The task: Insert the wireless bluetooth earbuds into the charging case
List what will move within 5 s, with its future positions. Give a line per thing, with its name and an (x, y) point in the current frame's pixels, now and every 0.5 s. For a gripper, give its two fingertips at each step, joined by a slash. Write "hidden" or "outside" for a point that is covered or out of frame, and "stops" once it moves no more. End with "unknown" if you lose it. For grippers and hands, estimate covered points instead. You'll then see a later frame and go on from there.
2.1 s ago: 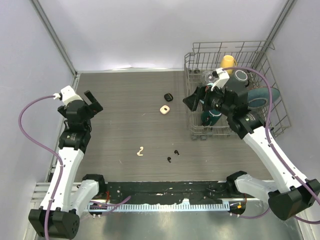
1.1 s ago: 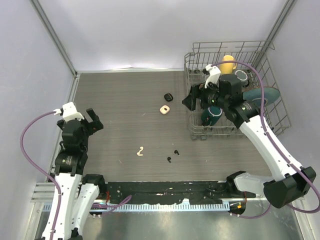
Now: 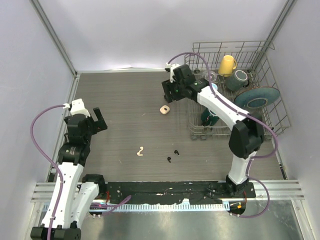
black charging case: (169, 97) (169, 97) (169, 97) (169, 97) (169, 97) (169, 97) (169, 97) (169, 97) (167, 98) (163, 96) (162, 103)
robot's left gripper: (84, 124)/(102, 118) (85, 124)/(104, 119) (87, 125)/(105, 120) (88, 126)/(106, 121) (88, 126)/(106, 121) (88, 126)/(106, 121) (89, 126)/(107, 121) (89, 126)/(107, 122) (90, 127)/(107, 121) (105, 114)/(120, 107) (123, 106)/(135, 100)
robot's right gripper: (166, 99)/(177, 95) (159, 96)/(170, 91) (165, 95)/(175, 90) (165, 102)/(174, 98) (165, 101)/(174, 96) (164, 102)/(173, 98) (164, 102)/(173, 98) (164, 101)/(171, 98) (163, 102)/(170, 99) (157, 95)/(163, 90) (161, 116)/(167, 110)

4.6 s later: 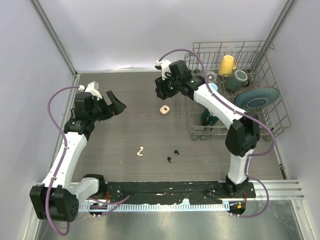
black charging case: (162, 94) (162, 107) (163, 118) (164, 119) (164, 119) (164, 119) (156, 112) (153, 106) (154, 105) (156, 104) (157, 104)
robot's left gripper: (111, 111)/(125, 105) (133, 108)/(145, 104) (152, 115)/(161, 113) (159, 121)/(165, 119) (163, 122)/(167, 120) (165, 121)/(166, 120) (156, 113)/(159, 113) (152, 106)/(154, 107) (154, 107)/(156, 109) (157, 105)/(158, 108) (158, 105)/(160, 107)
robot's right gripper: (158, 96)/(165, 91) (161, 120)/(167, 113) (161, 124)/(166, 117) (162, 125)/(167, 117) (162, 125)/(167, 117) (162, 125)/(168, 117) (162, 118)/(172, 111) (173, 98)/(181, 103) (172, 94)/(172, 104) (164, 98)/(163, 109) (157, 100)/(156, 111)

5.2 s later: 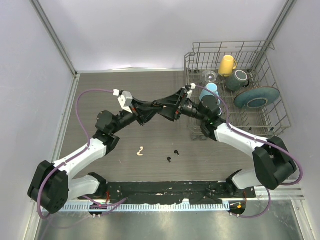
robot's left gripper: (159, 104)/(160, 107) (159, 105)/(161, 108) (159, 106)/(161, 109) (159, 107)/(161, 110) (160, 107)/(161, 110) (159, 111)/(161, 114) stops
robot's right gripper: (157, 102)/(156, 110) (158, 103)/(156, 110) (157, 104)/(156, 111) (156, 105)/(156, 112) (157, 106)/(157, 112) (156, 108)/(159, 113) (156, 108)/(156, 113) (156, 108)/(157, 113) (155, 108)/(158, 113) (157, 107)/(161, 111) (163, 111)/(169, 112)

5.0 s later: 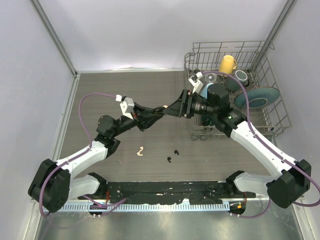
black charging case: (159, 110) (160, 111) (161, 112) (162, 112) (158, 107) (158, 106) (158, 106) (158, 106) (158, 106) (158, 106) (149, 112)
robot's left gripper: (160, 111)/(162, 115) (161, 112)/(163, 116) (162, 113)/(163, 116) (163, 115)/(164, 119) (159, 110)/(161, 114) (158, 108)/(161, 112) (159, 108)/(161, 112) (159, 108)/(162, 112) (160, 108)/(162, 111) (160, 108)/(162, 112) (152, 112)/(155, 115)
robot's right gripper: (163, 112)/(169, 112) (165, 114)/(171, 113) (164, 112)/(170, 113) (162, 107)/(168, 109) (165, 103)/(168, 106) (165, 106)/(168, 111) (160, 107)/(162, 112) (159, 108)/(160, 111) (159, 108)/(160, 111) (159, 109)/(161, 111) (158, 112)/(162, 116)

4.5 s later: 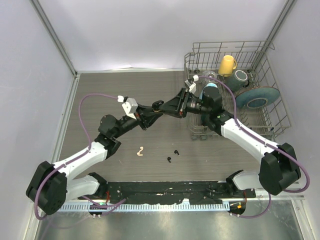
black charging case: (158, 106) (148, 112) (138, 118) (130, 126) (133, 132) stops
robot's left gripper: (160, 109)/(162, 112) (152, 112)/(154, 115) (140, 118)/(143, 121) (131, 128)/(134, 131) (135, 133)/(138, 136) stops
robot's right gripper: (159, 109)/(161, 112) (158, 112)/(163, 116) (167, 119)/(177, 119) (171, 141)/(180, 138) (172, 148)/(179, 145) (175, 150)/(182, 147) (176, 151)/(182, 148) (175, 152)/(181, 149) (174, 152)/(180, 149) stops

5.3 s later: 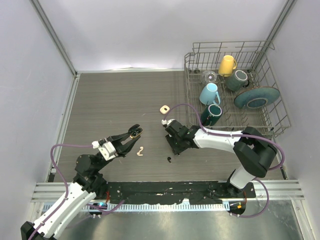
black earbud: (177, 152) (177, 152) (177, 152) (177, 152) (177, 152) (177, 152) (176, 150) (166, 126) (152, 123) (144, 125) (140, 127)
robot's right gripper: (174, 152)/(178, 149) (175, 151)/(178, 150) (175, 152)/(179, 149) (175, 152)/(179, 150) (176, 152)/(179, 150) (176, 152)/(179, 150) (174, 148)/(178, 146) (167, 118)/(170, 117) (150, 124)/(153, 121) (143, 124)/(146, 121) (140, 125)/(143, 122)

